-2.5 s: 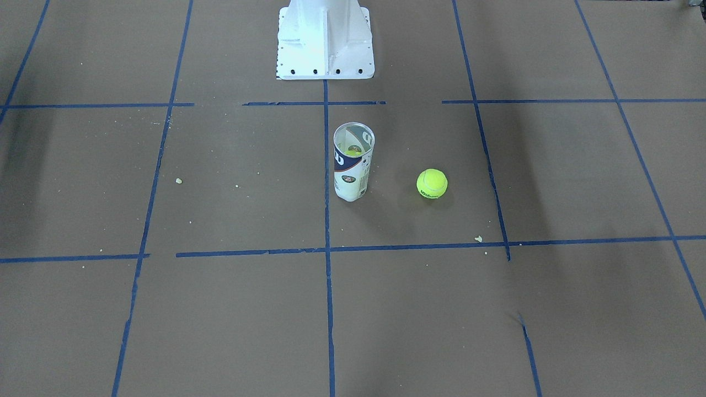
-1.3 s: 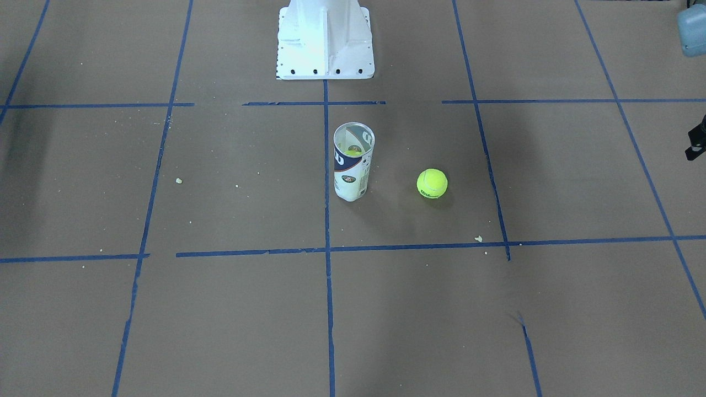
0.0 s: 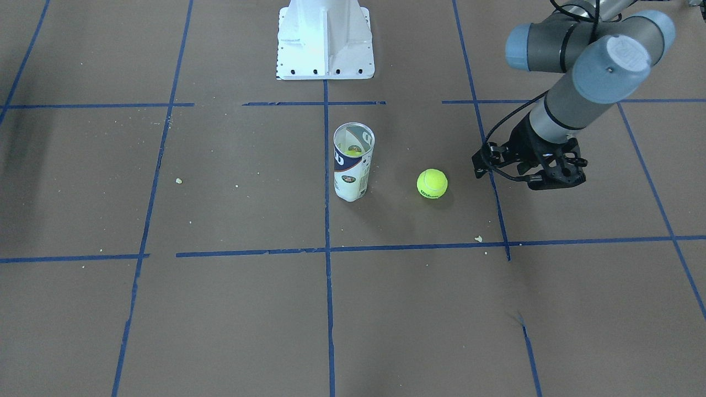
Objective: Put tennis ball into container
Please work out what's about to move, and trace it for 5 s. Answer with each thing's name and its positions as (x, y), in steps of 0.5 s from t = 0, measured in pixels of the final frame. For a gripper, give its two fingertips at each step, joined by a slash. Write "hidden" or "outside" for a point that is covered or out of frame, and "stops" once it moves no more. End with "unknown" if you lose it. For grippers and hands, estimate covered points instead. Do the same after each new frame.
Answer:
yellow-green tennis ball: (432, 183) (432, 183) (432, 183) (432, 183) (432, 183) (432, 183) (436, 171) (440, 158) (438, 146) (402, 143) (366, 139)
robot's left gripper: (518, 172)/(479, 175) (479, 175)/(443, 178) (469, 183)/(433, 186) (463, 191)/(428, 194) (451, 187)/(417, 189) (449, 185)/(415, 187) (447, 176)/(423, 178) (465, 148)/(438, 151) (451, 146)/(422, 148) (398, 148)/(367, 150) (374, 143)/(344, 144)

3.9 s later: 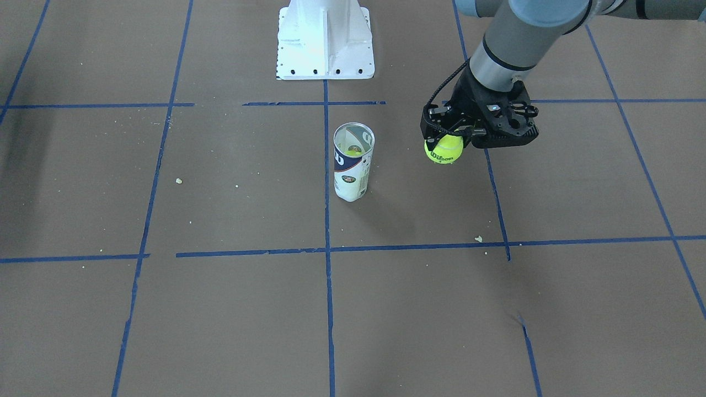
yellow-green tennis ball: (443, 147) (408, 143) (372, 140) (355, 133) (359, 126) (356, 139) (354, 148) stops
robot's left gripper: (459, 147)/(429, 149) (405, 148)/(374, 150) (376, 144)/(345, 145) (368, 132)/(338, 133) (374, 128)/(344, 129) (386, 123)/(341, 125) (396, 119)/(350, 120) (500, 139)/(454, 141) (637, 163)/(591, 160) outside/(671, 143) outside/(703, 134)

